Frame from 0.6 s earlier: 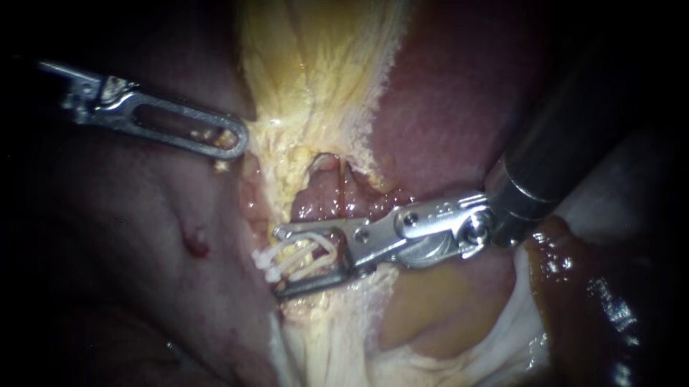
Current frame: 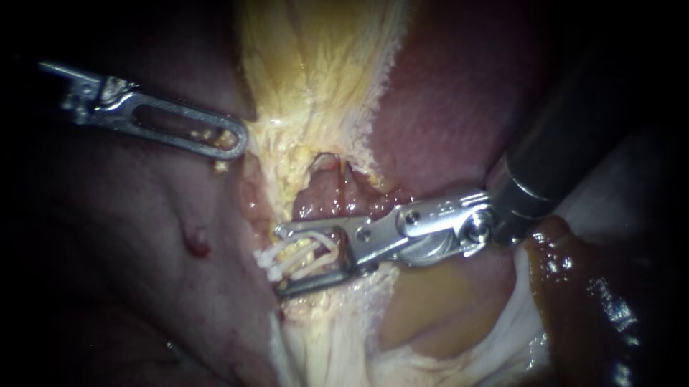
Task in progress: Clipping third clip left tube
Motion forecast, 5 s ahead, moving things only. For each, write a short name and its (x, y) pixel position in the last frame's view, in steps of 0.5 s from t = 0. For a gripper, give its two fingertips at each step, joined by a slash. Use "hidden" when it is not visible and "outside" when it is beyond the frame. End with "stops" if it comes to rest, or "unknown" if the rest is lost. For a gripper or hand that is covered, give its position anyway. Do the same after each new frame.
white surgical clip: (310, 256) (321, 244) (332, 232) (338, 224) (324, 234) (302, 250) (291, 254) (279, 253) (272, 252) (274, 246) (273, 232)
right gripper: (277, 229)/(277, 290) (289, 217)/(287, 278) (302, 206)/(298, 266) (311, 198)/(304, 258) (300, 205)/(289, 270) (276, 222)/(269, 289) (253, 229)/(258, 289) (237, 230)/(244, 287) (230, 229)/(237, 288) (234, 223)/(240, 281) (234, 211)/(238, 264)

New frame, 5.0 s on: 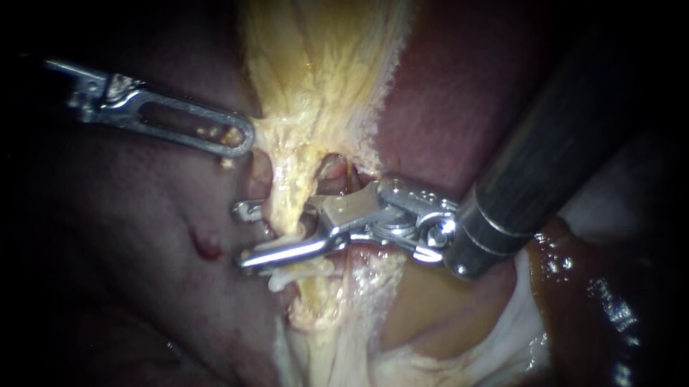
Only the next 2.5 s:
white surgical clip: (273, 232) (279, 241) (284, 250) stops
yellowish tissue tube: (289, 225) (293, 228) (297, 232) stops
right gripper: (234, 211)/(238, 264) (236, 220)/(245, 275) (239, 230)/(253, 286) (241, 236)/(252, 278) (243, 242)/(251, 269) (244, 248)/(250, 261)

